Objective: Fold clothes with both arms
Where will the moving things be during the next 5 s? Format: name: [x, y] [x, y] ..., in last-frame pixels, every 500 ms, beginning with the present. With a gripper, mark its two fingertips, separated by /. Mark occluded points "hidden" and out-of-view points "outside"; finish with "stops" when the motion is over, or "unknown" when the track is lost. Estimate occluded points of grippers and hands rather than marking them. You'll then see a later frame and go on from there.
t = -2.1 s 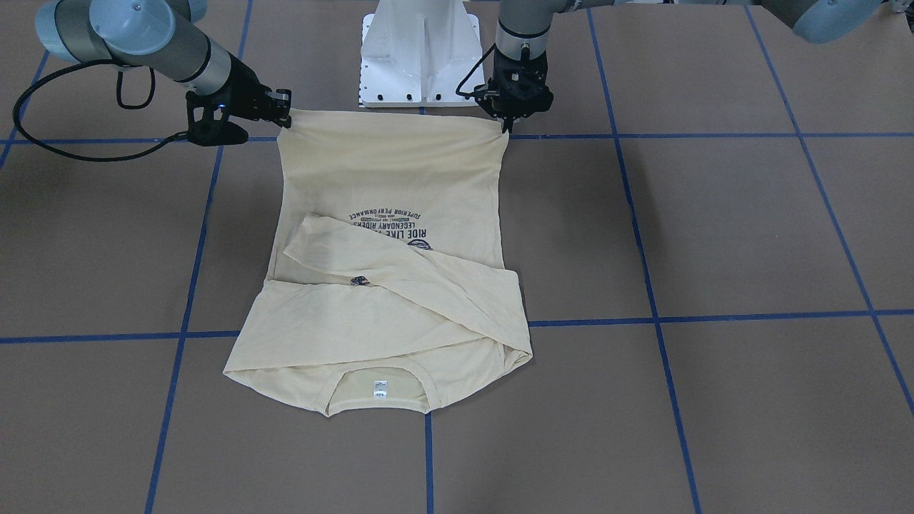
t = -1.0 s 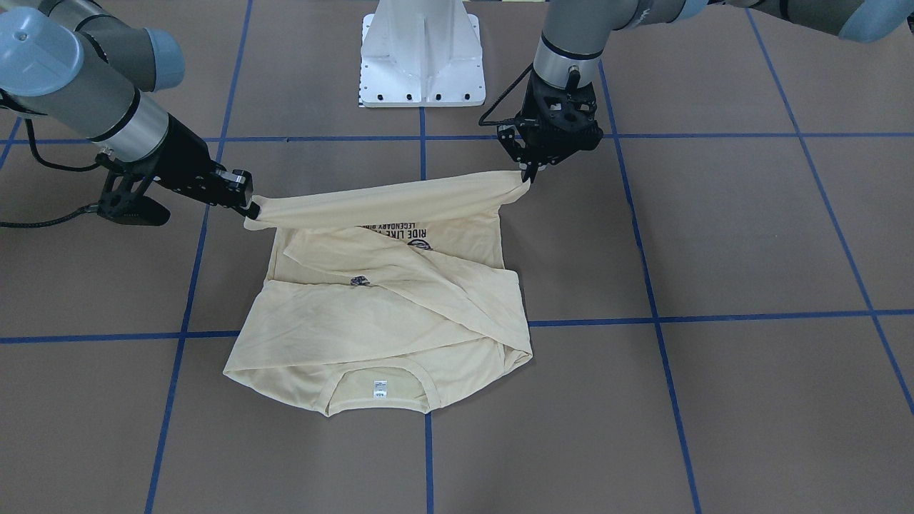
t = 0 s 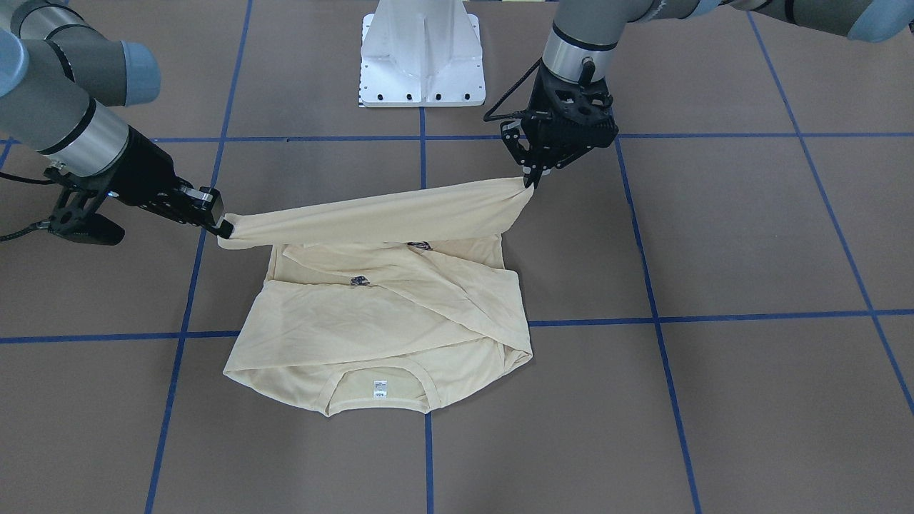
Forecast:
cream T-shirt: [381, 298] [381, 305] [381, 312] [382, 318] stops
robot's left gripper: [531, 186]/[529, 185] [539, 180]/[537, 179] [536, 223]/[535, 223] [534, 255]/[532, 255] [523, 288]/[521, 288] [522, 322]/[520, 322] [514, 337]/[512, 337] [511, 357]/[510, 357] [517, 366]/[516, 366] [514, 367]/[512, 367] [502, 366]/[500, 366]
robot's right gripper: [229, 233]/[228, 233] [219, 241]/[218, 241] [222, 262]/[221, 262] [229, 289]/[228, 289] [235, 323]/[234, 322] [233, 354]/[232, 354] [248, 363]/[247, 362] [252, 364]/[251, 364] [248, 371]/[247, 371] [248, 376]/[247, 375] [255, 375]/[254, 375]

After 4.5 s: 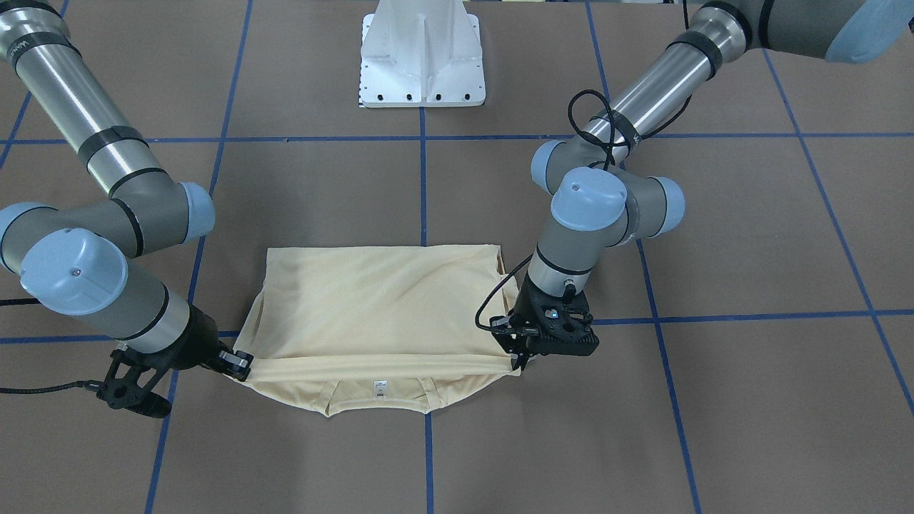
cream T-shirt: [383, 324] [383, 324] [383, 324] [383, 324] [383, 324] [383, 324] [383, 324] [383, 324] [386, 316] [396, 290] [407, 264]
robot's left gripper: [512, 367]/[511, 367] [502, 366]/[500, 366] [524, 366]/[489, 364] [557, 355]/[503, 351] [566, 344]/[512, 340] stops
robot's right gripper: [248, 376]/[247, 375] [256, 375]/[254, 375] [268, 381]/[239, 375] [292, 352]/[243, 344] [299, 278]/[255, 270] [305, 264]/[262, 255] [300, 266]/[258, 257] [295, 266]/[270, 260] [287, 259]/[286, 259] [316, 224]/[314, 224] [380, 159]/[379, 158]

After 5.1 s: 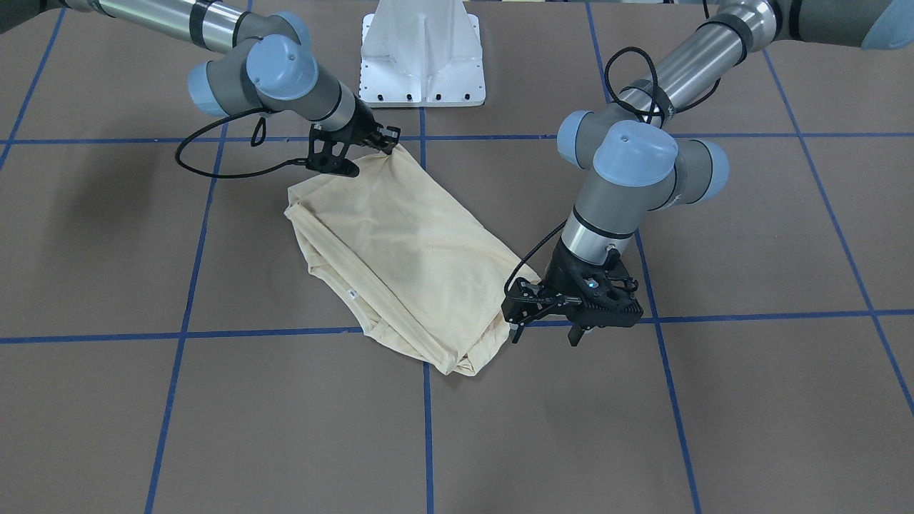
cream T-shirt: [408, 260] [417, 234] [420, 224] stops
robot's left gripper: [569, 343]/[515, 340] [572, 342]/[518, 339] [572, 332]/[518, 327] [574, 294]/[524, 288] [544, 262]/[499, 259] [542, 261]/[499, 260] [545, 266]/[503, 266] [541, 273]/[510, 273] [533, 273]/[513, 273] [527, 273]/[518, 273] [520, 265]/[519, 265]
robot's right gripper: [390, 149]/[389, 149] [420, 115]/[417, 115] [430, 127]/[403, 125] [409, 183]/[368, 177] [393, 211]/[351, 205] [392, 213]/[350, 208] stops

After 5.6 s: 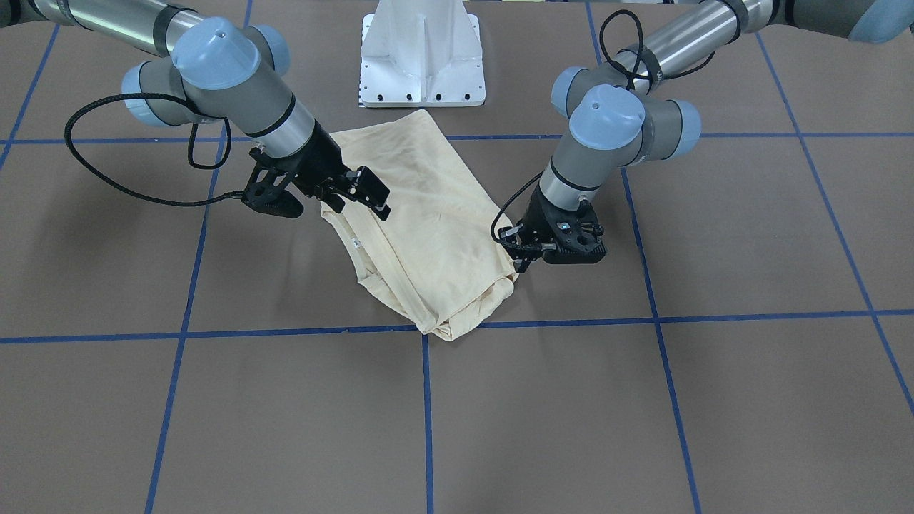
cream T-shirt: [420, 224] [428, 242] [437, 259] [445, 277] stops
robot's left gripper: [519, 293]/[519, 293] [524, 340]/[524, 340] [528, 375]/[528, 375] [537, 388]/[537, 388] [539, 394]/[538, 394] [560, 396]/[529, 397] [602, 367]/[552, 366] [619, 344]/[570, 340] stops
robot's right gripper: [385, 216]/[343, 210] [384, 217]/[343, 211] [383, 219]/[341, 213] [381, 220]/[339, 214] [380, 221]/[339, 214] [385, 220]/[342, 217] [402, 218]/[354, 219] [423, 196]/[374, 201] [412, 186]/[366, 192] [409, 187]/[363, 192] [405, 185]/[360, 189]

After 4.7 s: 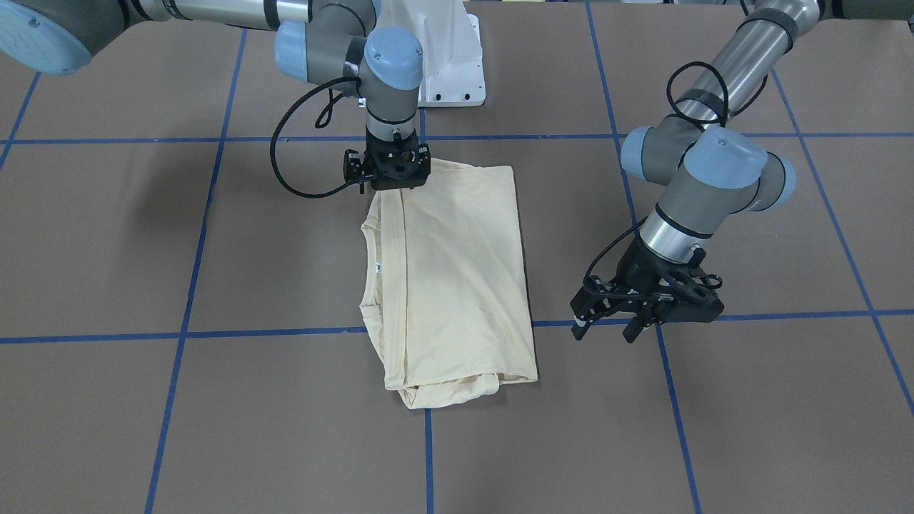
robot's right gripper: [409, 186]/[364, 191] [401, 185]/[356, 189] [391, 187]/[347, 190] [380, 194]/[334, 197] [362, 192]/[315, 194] [363, 194]/[314, 199] [386, 242]/[336, 252] [394, 271]/[345, 283] [388, 276]/[340, 287] [377, 283]/[328, 294] [351, 296]/[300, 306]

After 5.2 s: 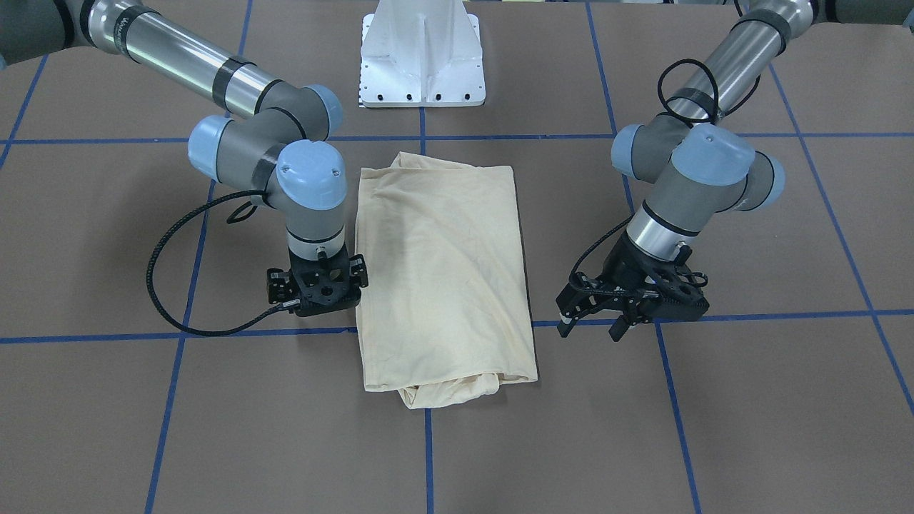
robot's left gripper: [610, 338]/[562, 334] [603, 328]/[556, 322] [561, 260]/[520, 255] [520, 194]/[486, 193] [513, 177]/[480, 178] [514, 173]/[482, 175] [515, 173]/[483, 176] [509, 173]/[483, 175] [508, 173]/[484, 175] [499, 174]/[489, 175] [493, 173]/[491, 173]
robot's right gripper: [339, 304]/[285, 314] [340, 297]/[284, 309] [347, 246]/[292, 254] [364, 211]/[311, 216] [367, 201]/[315, 206] [369, 199]/[317, 203] stops

